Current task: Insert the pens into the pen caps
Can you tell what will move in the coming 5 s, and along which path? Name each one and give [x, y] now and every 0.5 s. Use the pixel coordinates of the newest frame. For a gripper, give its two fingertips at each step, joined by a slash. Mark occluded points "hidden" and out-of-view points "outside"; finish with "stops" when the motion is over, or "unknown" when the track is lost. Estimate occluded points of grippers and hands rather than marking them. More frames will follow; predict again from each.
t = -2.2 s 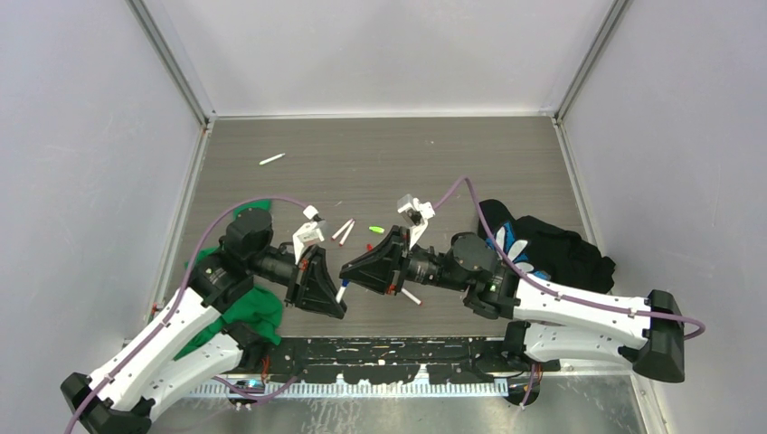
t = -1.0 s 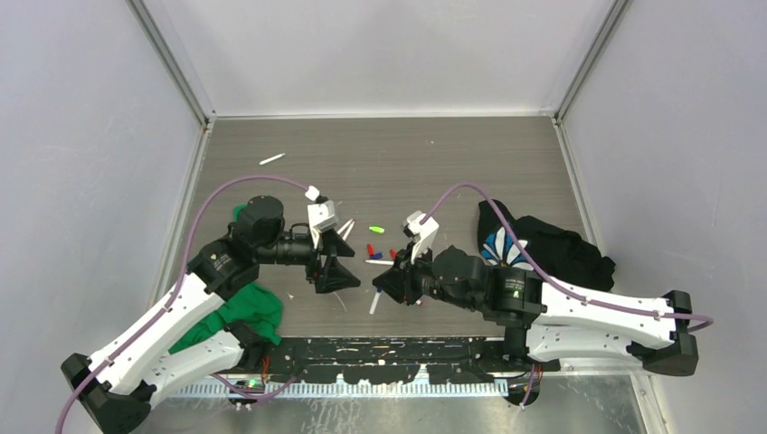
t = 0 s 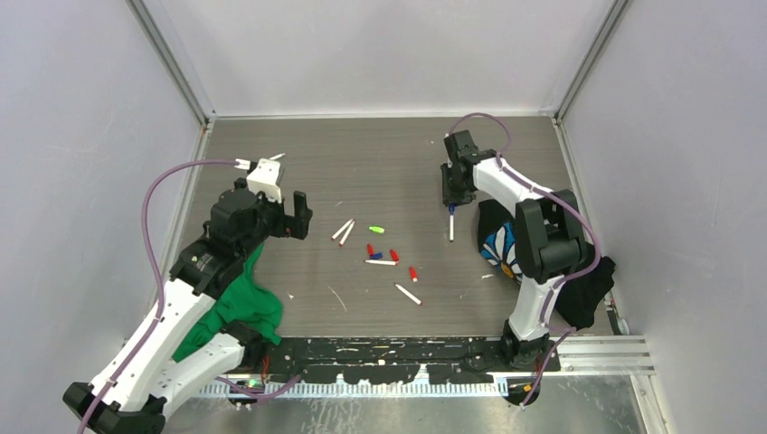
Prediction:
white pen with green tip: [272, 158] [272, 158] hidden [272, 158] [272, 158] [272, 158] [272, 159] [272, 161] hidden [304, 174] [347, 204]
robot's left gripper: [273, 201]/[311, 210] [282, 204]/[318, 214] [277, 190]/[310, 191] [265, 153]/[294, 150] [259, 159]/[287, 156] [259, 160]/[287, 157] [263, 165]/[285, 162] [270, 166]/[281, 165] [280, 168]/[281, 168] [292, 183]/[293, 183] [345, 209]/[345, 209]
robot's right gripper: [447, 204]/[455, 204] [439, 199]/[462, 200] [426, 215]/[446, 214] [422, 213]/[441, 209] [423, 215]/[442, 210] [424, 221]/[443, 217] [425, 222]/[444, 217] [425, 223]/[444, 219] [426, 224]/[445, 219] [425, 225]/[443, 221] [408, 225]/[420, 226]

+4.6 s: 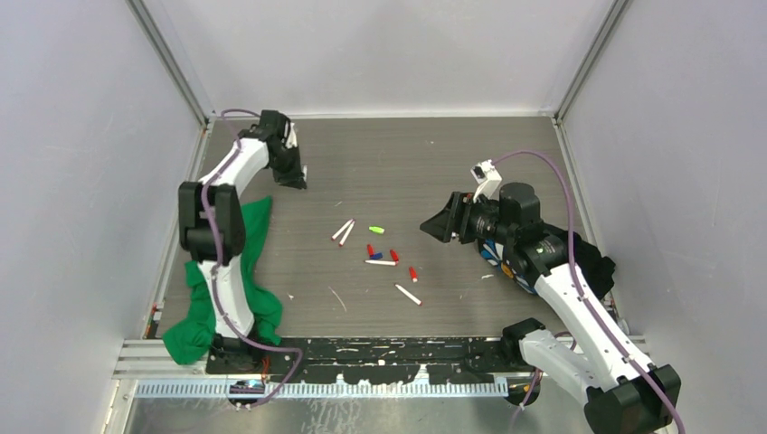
white pen with green tip: [304, 174] [364, 215] [374, 250] [370, 253] [365, 254] [361, 256] [323, 225] [300, 207] stops
robot's left gripper: [304, 187]/[305, 186] [356, 227]/[357, 228] [370, 256]/[370, 257] [370, 259]/[371, 260] [369, 254]/[372, 262] [370, 255]/[370, 256] [312, 213]/[313, 213] stops
robot's right gripper: [422, 225]/[440, 223] [395, 231]/[406, 231] [377, 232]/[387, 231] [379, 229]/[379, 229] [366, 235]/[367, 235] [362, 236]/[364, 236] [374, 235]/[396, 229] [363, 241]/[385, 238] [355, 234]/[378, 233] [361, 222]/[383, 223] [369, 222]/[385, 221]

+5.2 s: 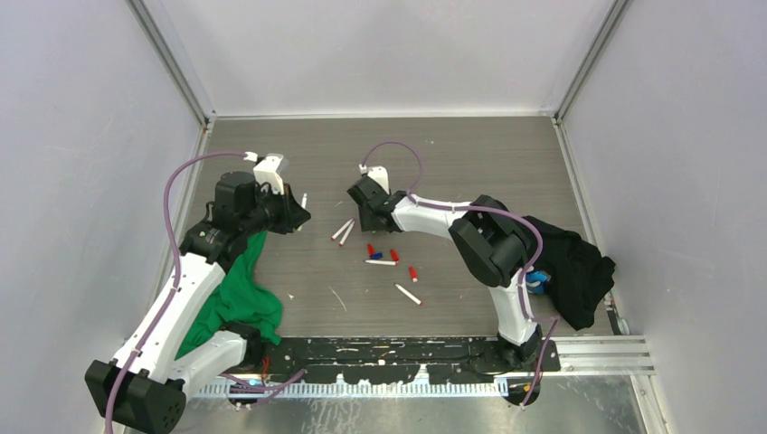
white pen with green tip: [302, 210] [302, 210] [314, 217] [339, 238] [350, 248] [350, 248] [350, 246] [350, 245] [350, 245] [346, 245] [343, 247]
lime green pen cap: [376, 230] [376, 231] hidden [378, 205] [370, 208] [362, 214] [360, 220] [359, 222] [358, 223] [356, 225] [352, 227]
robot's left gripper: [306, 214]/[308, 214] [307, 214]/[308, 215] [309, 216]/[311, 217] [354, 247]/[354, 248] [357, 254]/[357, 255] [357, 252]/[357, 253] [356, 251]/[356, 252] [356, 251]/[356, 252] [355, 248]/[356, 249] stops
robot's right gripper: [370, 223]/[383, 221] [372, 222]/[379, 221] [387, 225]/[392, 224] [384, 192]/[388, 191] [366, 194]/[368, 193] [362, 201]/[364, 200] [360, 208]/[362, 206] [357, 209]/[360, 208] [357, 210]/[359, 209] [356, 212]/[358, 211] [356, 217]/[358, 217]

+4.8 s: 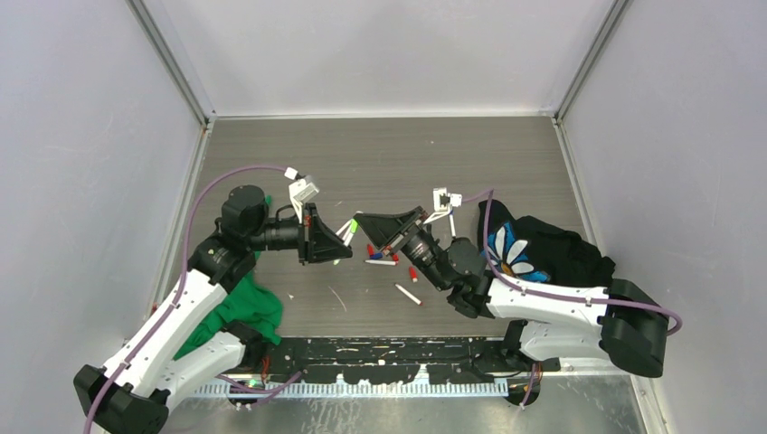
white pen with green tip: [344, 246] [340, 249] [336, 262] [335, 271] [334, 281] [334, 288] [340, 277] [348, 262] [350, 261] [352, 260] [411, 239]
lime green pen cap: [354, 225] [349, 230] [345, 243] [343, 253] [341, 261] [339, 263] [346, 254] [356, 240] [359, 238] [359, 240] hidden
robot's left gripper: [351, 248]/[351, 249] [347, 251]/[347, 252] [343, 263]/[344, 264] [342, 273]/[342, 274] [343, 283]/[343, 284] [340, 290]/[340, 291] [349, 258]/[349, 259] [353, 264]/[354, 266] [356, 267]/[356, 268] [356, 266]/[356, 268] [323, 225]/[346, 248]
robot's right gripper: [356, 215]/[358, 214] [351, 221]/[354, 221] [347, 236]/[350, 235] [344, 248]/[346, 247] [340, 260]/[343, 258] [326, 270]/[329, 267] [347, 321]/[364, 302] [361, 272]/[380, 253] [345, 245]/[359, 233] [351, 236]/[352, 234] [400, 203]/[405, 202]

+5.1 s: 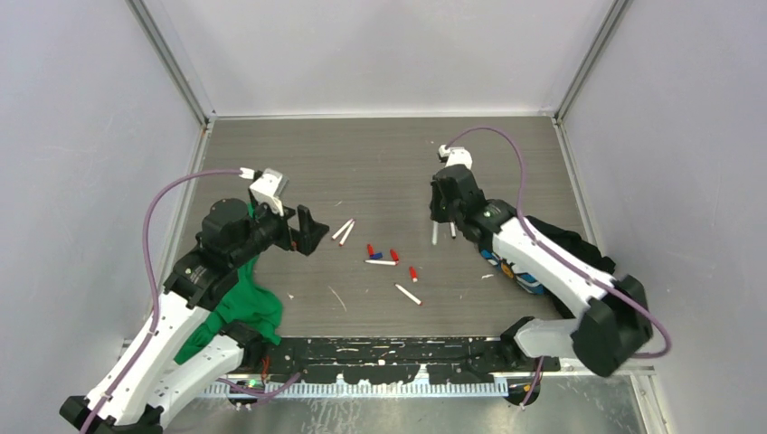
white pen with red tip: [342, 229] [342, 229] [342, 229] [342, 229] [342, 229] [342, 229] [341, 229] [340, 227] [335, 224] [344, 221] [363, 237]
robot's left gripper: [297, 212]/[329, 226] [276, 213]/[312, 221] [277, 213]/[313, 222] [279, 214]/[316, 223] [314, 219]/[336, 225] [326, 229]/[338, 232] [330, 231]/[338, 233] [333, 231]/[339, 233] [331, 230]/[333, 230] [334, 216]/[336, 216] [365, 247]/[366, 248]
robot's right gripper: [432, 206]/[437, 205] [440, 205]/[445, 205] [443, 205]/[448, 204] [439, 204]/[456, 202] [431, 211]/[451, 210] [426, 227]/[444, 227] [424, 229]/[441, 229] [424, 230]/[441, 230] [424, 233]/[442, 233] [415, 230]/[428, 231] [376, 239]/[386, 236]

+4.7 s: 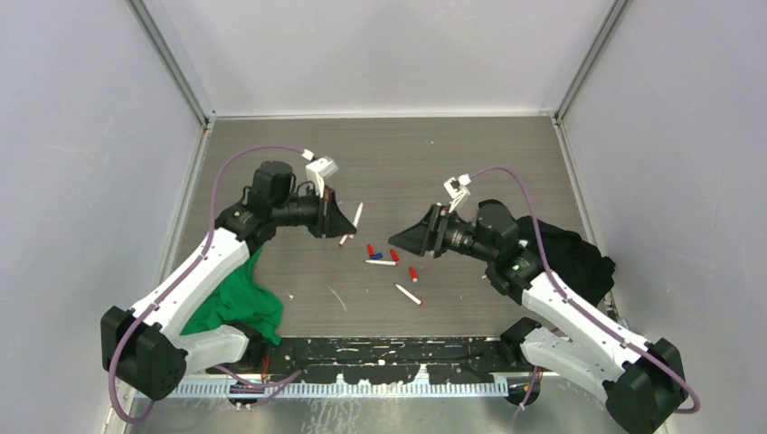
white pen with red tip: [356, 221] [370, 251] [367, 252] [363, 252] [356, 245] [347, 233] [318, 217] stops
robot's left gripper: [354, 228]/[355, 229] [369, 256]/[370, 257] [369, 257]/[370, 259] [368, 251]/[370, 254] [368, 252]/[369, 254] [356, 241]/[357, 242] [318, 219]/[319, 220] stops
robot's right gripper: [390, 238]/[401, 237] [371, 237]/[380, 235] [371, 236]/[372, 236] [368, 237]/[369, 237] [367, 236]/[368, 236] [371, 238]/[383, 236] [397, 273]/[418, 271] [411, 280]/[431, 278] [412, 278]/[431, 275] [414, 274]/[435, 270] [421, 271]/[441, 268]

